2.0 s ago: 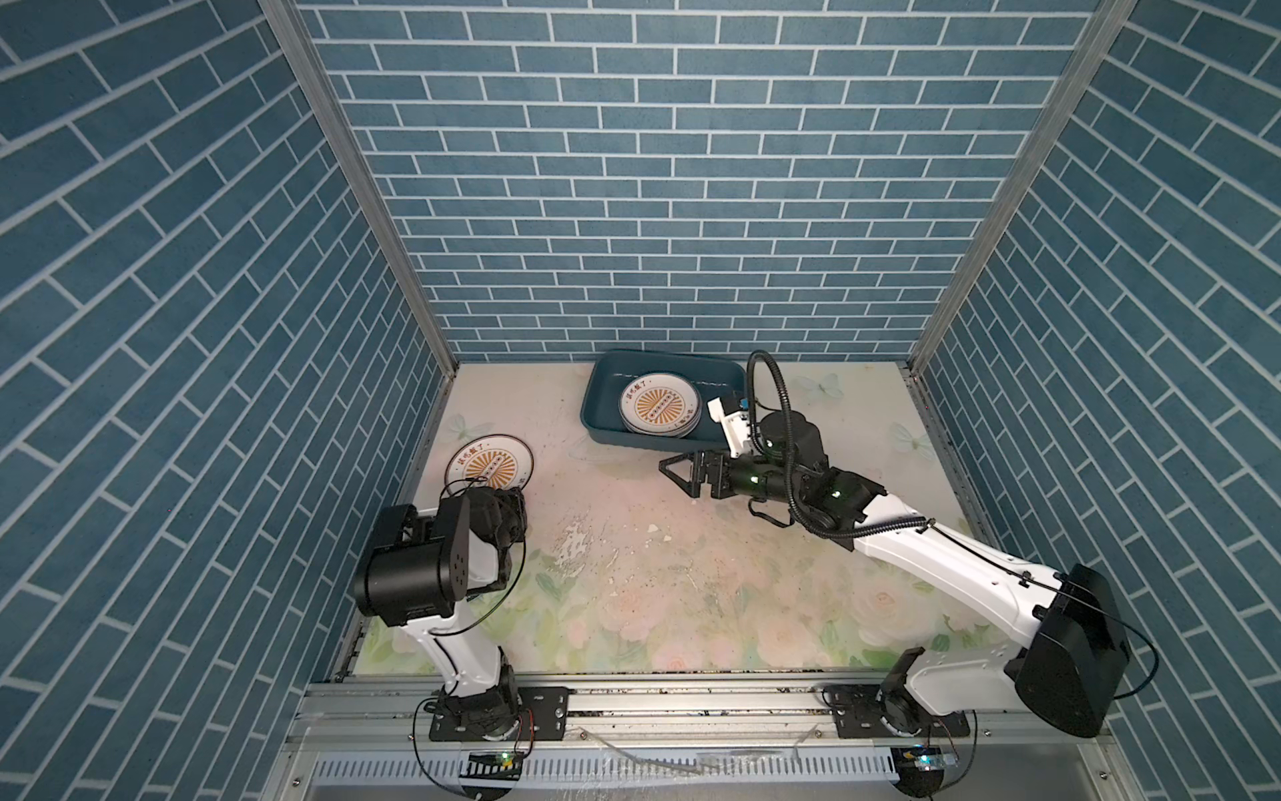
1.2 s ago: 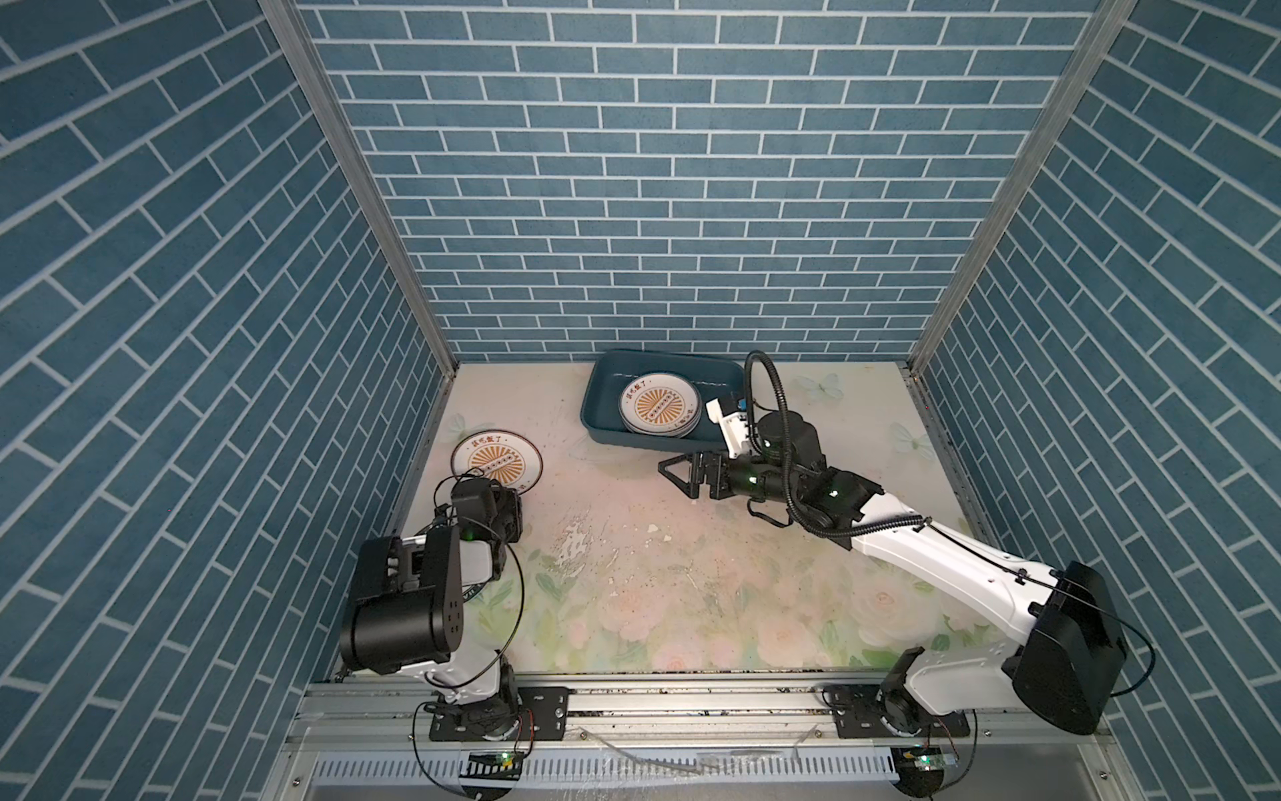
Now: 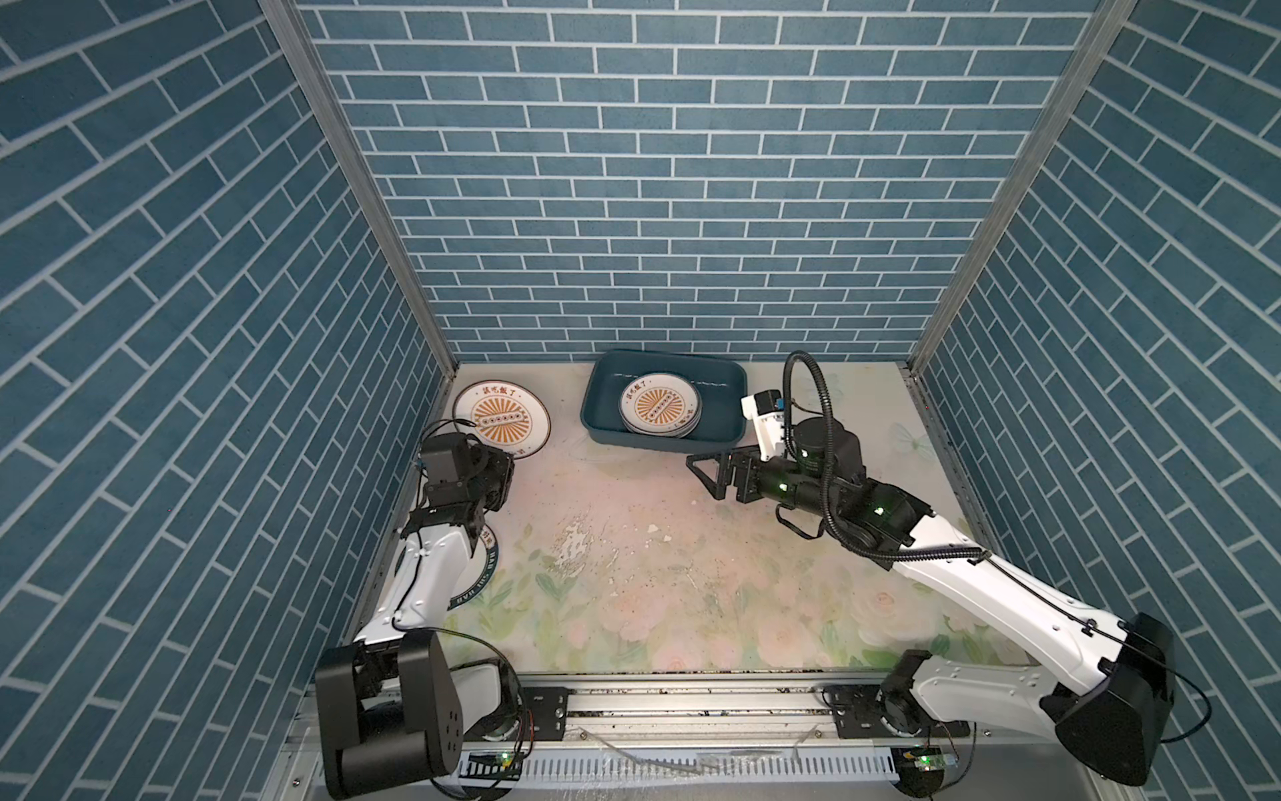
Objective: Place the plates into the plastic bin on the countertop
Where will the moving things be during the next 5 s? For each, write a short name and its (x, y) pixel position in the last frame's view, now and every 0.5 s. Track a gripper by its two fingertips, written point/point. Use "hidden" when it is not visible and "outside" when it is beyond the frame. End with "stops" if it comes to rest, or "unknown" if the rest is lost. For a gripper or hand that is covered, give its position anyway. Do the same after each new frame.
white plate with orange sunburst: (500, 419) (514, 407) (549, 387) (585, 380) (616, 380) (647, 382) (654, 386) (660, 389) stops
robot's left gripper: (510, 457)/(510, 455) (520, 447)/(520, 445) (546, 428)/(547, 426) (576, 417)/(577, 415) (607, 412)/(608, 410) (634, 414)/(634, 412) (644, 411)/(645, 410) (647, 416)/(648, 414) (649, 419)/(650, 417) stops
robot's right gripper: (689, 457)/(722, 452) (720, 451)/(755, 450) (746, 446)/(783, 449) (757, 450)/(796, 453) (764, 453)/(804, 458) (783, 453)/(825, 459) (807, 446)/(851, 457) (819, 442)/(860, 457) stops

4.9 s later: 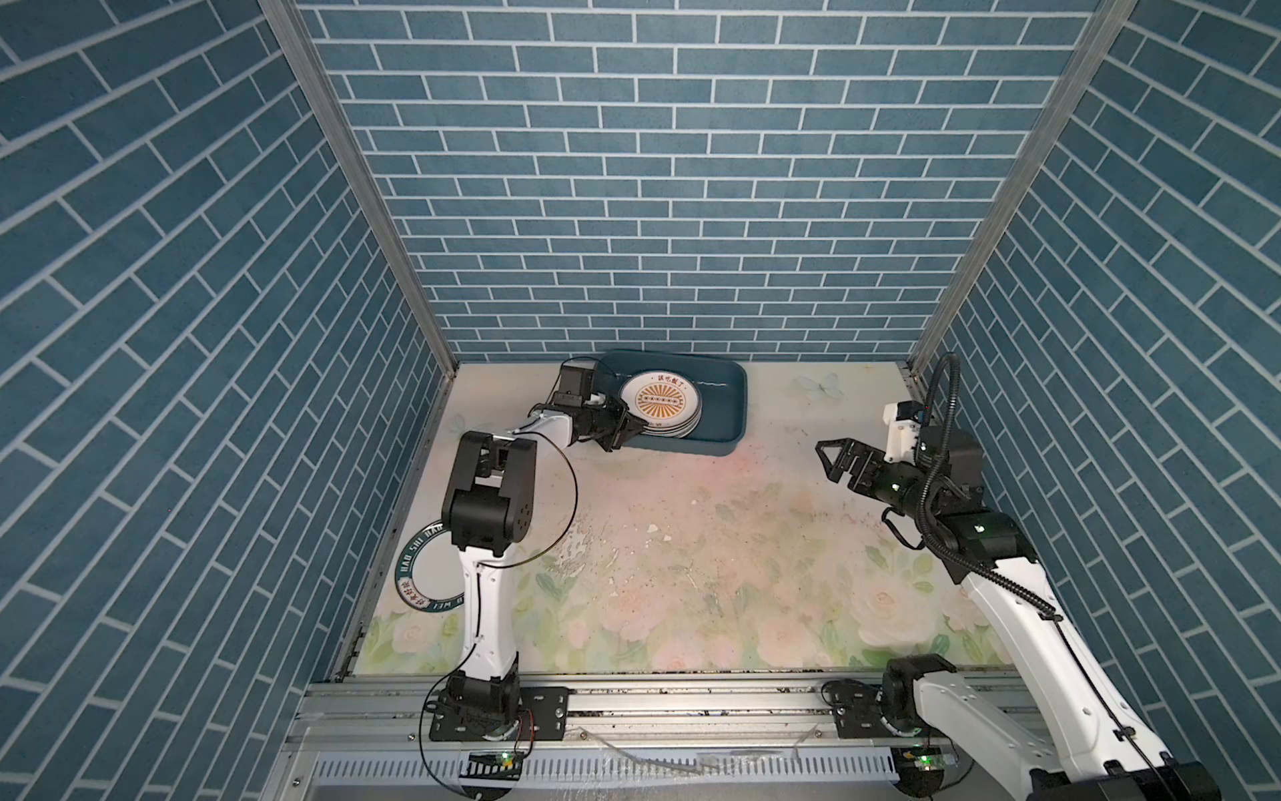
robot's left gripper: (646, 426)/(647, 423) (643, 426)/(651, 407) (633, 425)/(651, 402) (615, 419)/(645, 394) (566, 418)/(604, 392) (463, 483)/(499, 443) (413, 586)/(434, 529) (436, 624)/(441, 566) (452, 622)/(452, 571) (455, 606)/(454, 577) (456, 592)/(456, 588)
robot's right gripper: (818, 444)/(855, 459) (817, 443)/(854, 458) (816, 443)/(852, 458) (815, 443)/(852, 458) (815, 443)/(849, 457) (766, 454)/(795, 461) (682, 470)/(707, 465) (678, 466)/(706, 462) (681, 460)/(711, 457) (698, 452)/(733, 449) (704, 448)/(740, 445)

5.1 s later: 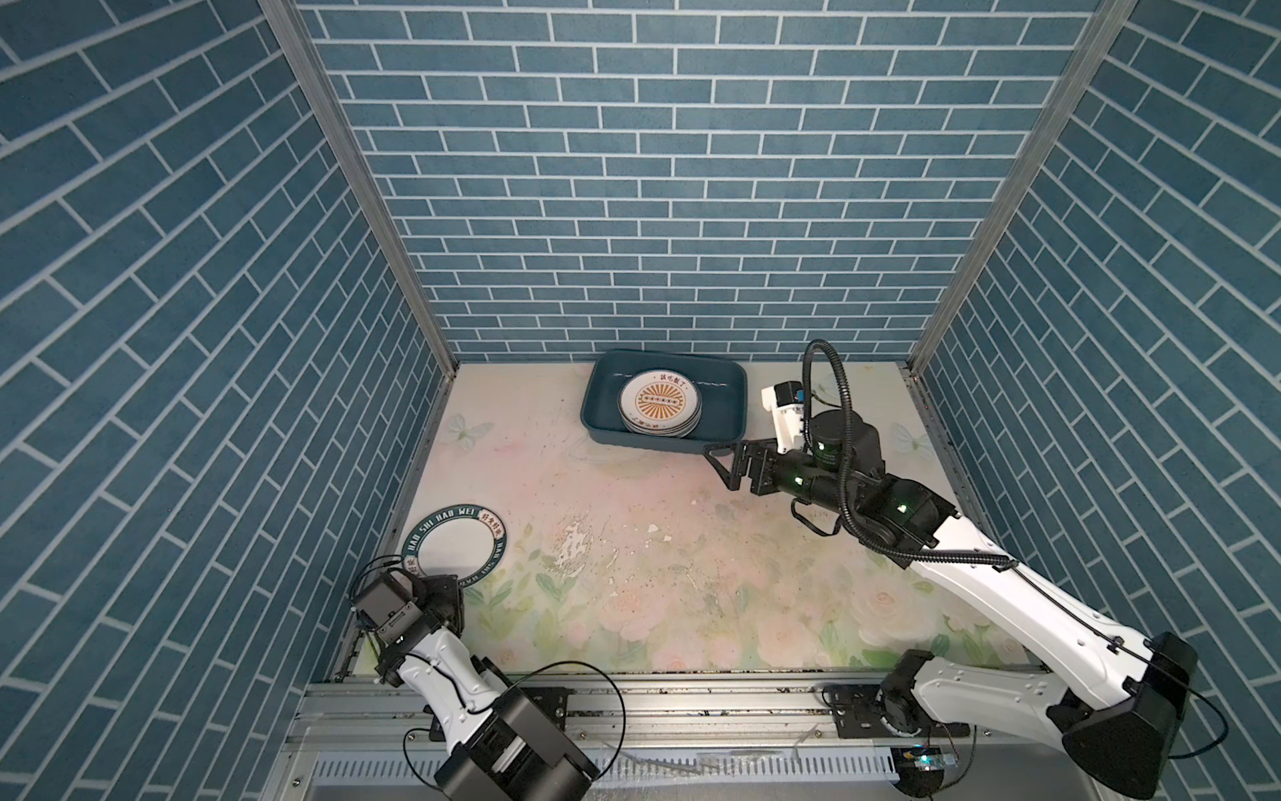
white plate with green rim: (454, 547) (456, 527) (458, 497) (477, 456) (517, 431) (559, 409) (597, 395) (627, 389) (649, 388) (657, 391) (659, 393)
robot's left gripper: (455, 589)/(455, 585) (453, 579)/(453, 576) (447, 538)/(447, 536) (457, 492)/(457, 490) (490, 466)/(491, 464) (534, 437)/(535, 435) (568, 418)/(569, 416) (599, 408)/(600, 406) (621, 405)/(622, 404) (631, 406)/(632, 404) (633, 409)/(634, 407)
robot's right gripper: (704, 448)/(740, 445) (706, 448)/(743, 444) (734, 437)/(772, 437) (758, 432)/(796, 435) (781, 433)/(820, 438) (793, 437)/(834, 443) (804, 442)/(847, 449) (816, 452)/(860, 462) (821, 455)/(867, 467) stops

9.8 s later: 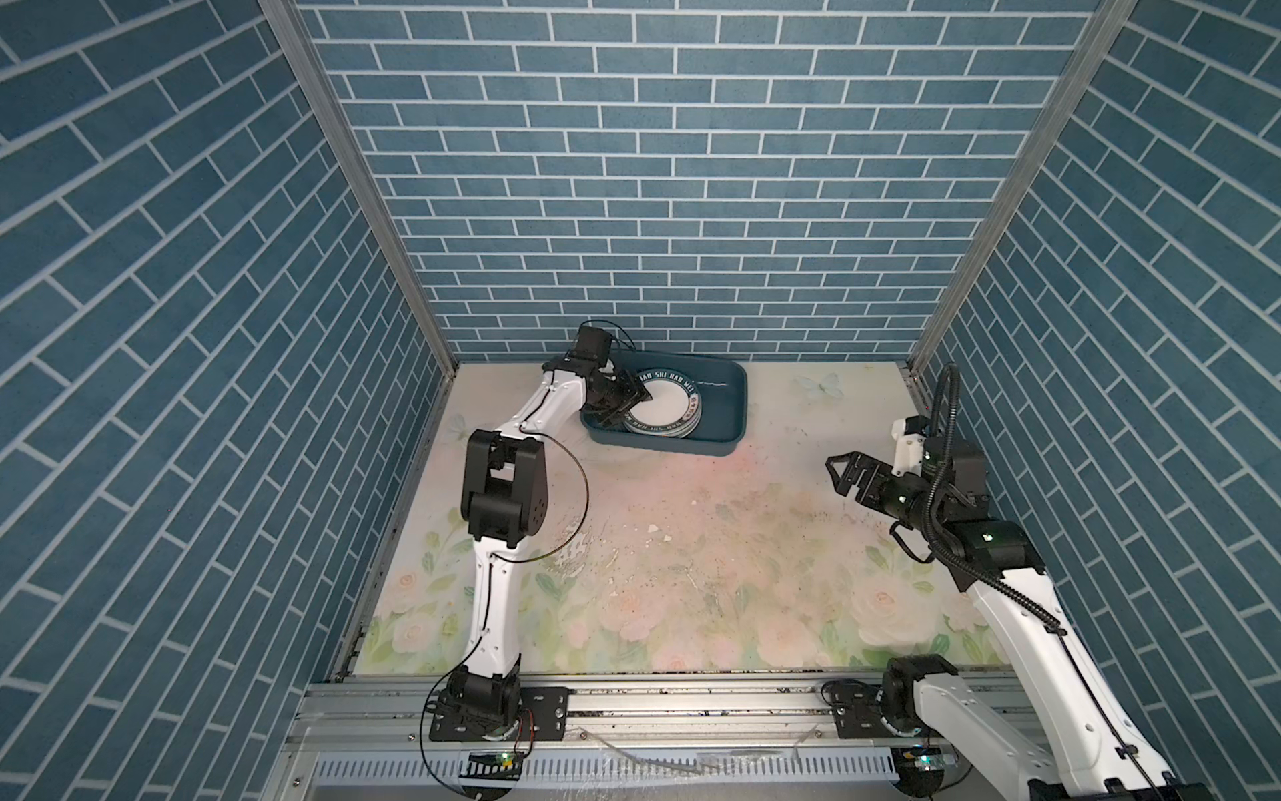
robot's left gripper: (626, 416)/(650, 397) (613, 412)/(642, 392) (560, 403)/(606, 389) (488, 471)/(544, 456) (475, 510)/(531, 500) (487, 489)/(539, 484) (486, 488)/(536, 483) (495, 468)/(545, 466) stops
robot's right gripper: (828, 460)/(867, 478) (832, 460)/(871, 478) (843, 464)/(885, 483) (872, 481)/(922, 504) (885, 488)/(939, 513) (889, 482)/(942, 504) (870, 478)/(922, 492) (856, 478)/(905, 488) (859, 462)/(907, 471) stops

